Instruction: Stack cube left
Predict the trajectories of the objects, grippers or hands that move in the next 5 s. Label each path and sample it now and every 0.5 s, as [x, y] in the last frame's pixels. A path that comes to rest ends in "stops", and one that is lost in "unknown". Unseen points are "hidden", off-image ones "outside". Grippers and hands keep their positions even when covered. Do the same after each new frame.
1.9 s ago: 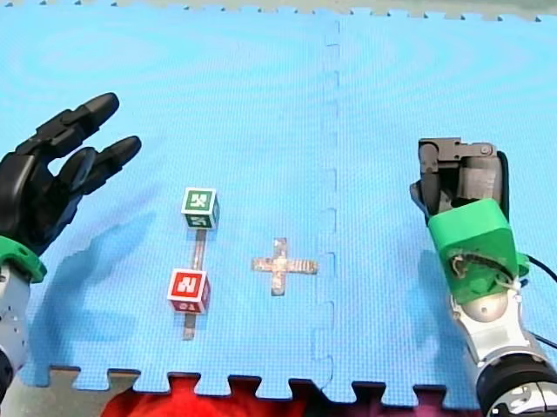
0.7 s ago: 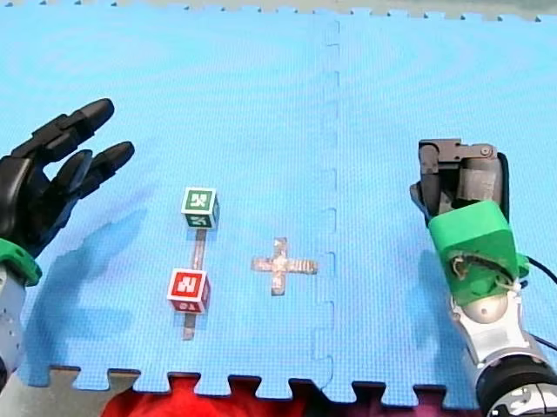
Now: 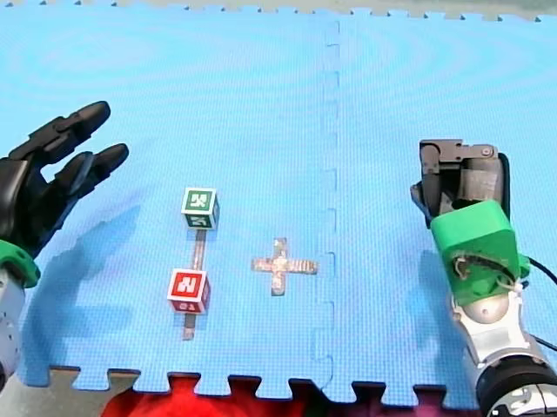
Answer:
robot's left hand: [109, 146] [106, 168] [113, 195] [106, 249] [105, 260] [130, 257] [141, 271] [148, 280] [148, 282] [143, 280] [142, 284]
robot's right hand: [404, 174] [404, 174] [402, 175] [401, 175] [405, 173] [408, 172] [412, 170] [417, 166] [418, 165] [421, 164] [422, 161]

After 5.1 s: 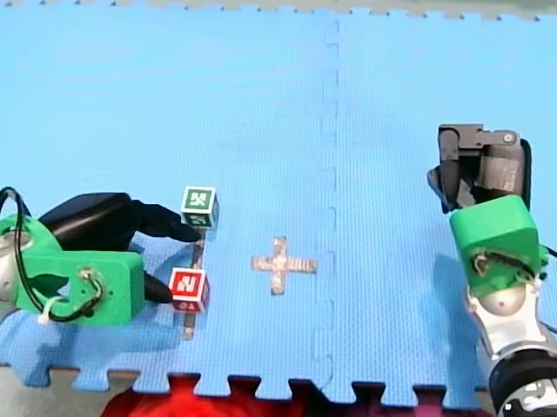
red cube: [189, 291] [189, 291] [189, 291] [189, 291] [189, 291] [190, 291] [192, 287] [206, 262] [234, 237] [239, 228] [244, 219]
robot's left hand: [142, 289] [126, 310] [133, 309] [154, 301] [165, 302] [167, 306] [166, 302] [182, 273] [207, 245] [211, 220] [217, 226]
robot's right hand: [421, 161] [422, 160] [423, 160] [419, 161] [420, 159] [435, 149] [438, 146] [435, 147] [429, 152] [425, 157] [422, 157]

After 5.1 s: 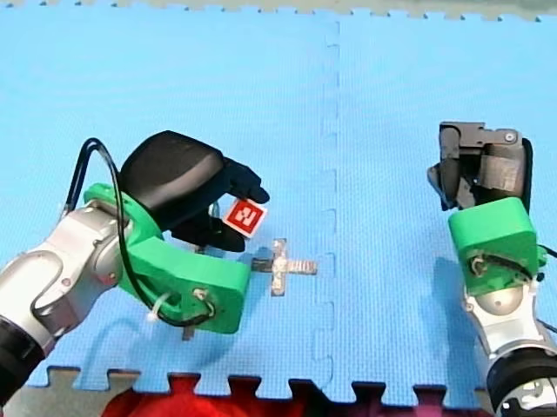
red cube: [245, 217] [253, 220] [261, 233] [268, 243] [267, 250] [263, 255] [255, 254] [252, 253] [252, 252] [250, 250] [249, 247]
robot's left hand: [217, 227] [220, 230] [234, 245] [241, 252] [239, 262] [236, 265] [225, 262] [225, 261] [226, 262] stops
robot's right hand: [422, 156] [415, 151] [409, 151] [412, 150] [412, 148] [408, 146] [398, 145] stops

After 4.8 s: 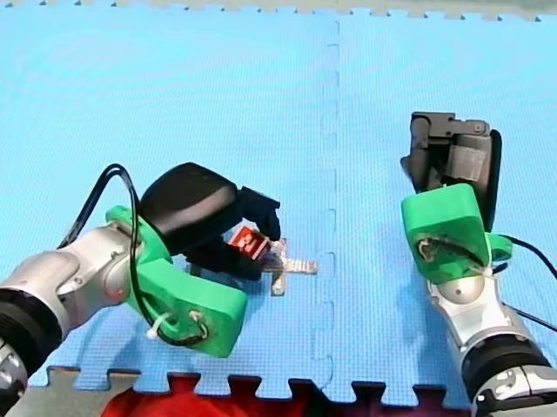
red cube: [249, 247] [248, 248] [247, 248] [263, 248] [273, 248] [267, 248] stops
robot's left hand: [232, 258] [230, 261] [230, 261] [243, 258] [256, 262] [246, 273] [240, 281] [242, 276] [223, 226] [222, 198] [167, 195]
robot's right hand: [394, 146] [398, 144] [397, 142] [389, 142] [386, 142] [387, 142] [388, 141] [389, 141] [427, 145] [431, 142] [438, 146]

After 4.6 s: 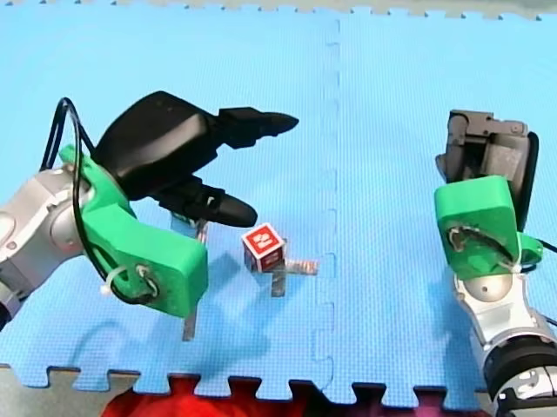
robot's left hand: [220, 198] [155, 197] [128, 204] [117, 214] [118, 219] [117, 226] [134, 226] [155, 208] [158, 218] [147, 221] [156, 215]
robot's right hand: [431, 142] [446, 148] [468, 163] [487, 213] [480, 240] [479, 246] [474, 263] [474, 264] [476, 268] [481, 266] [486, 264]

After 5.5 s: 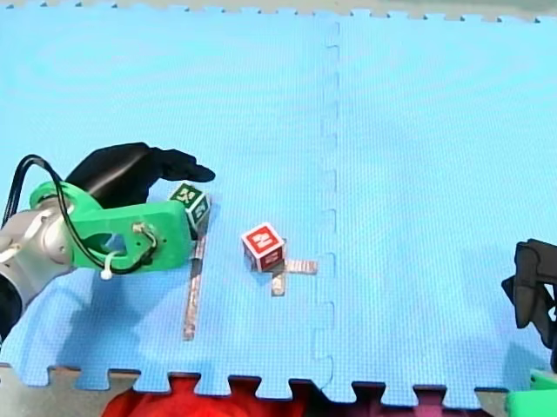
green cube: [188, 204] [187, 205] [180, 208] [173, 208] [169, 206] [170, 205] [173, 202] stops
robot's left hand: [169, 231] [171, 240] [158, 247] [152, 248] [155, 246] [165, 241] [179, 233] [178, 193] [167, 188] [142, 215] [144, 220]
robot's right hand: [497, 271] [507, 272] [507, 276] [508, 280] [511, 284] [513, 284] [510, 286] stops

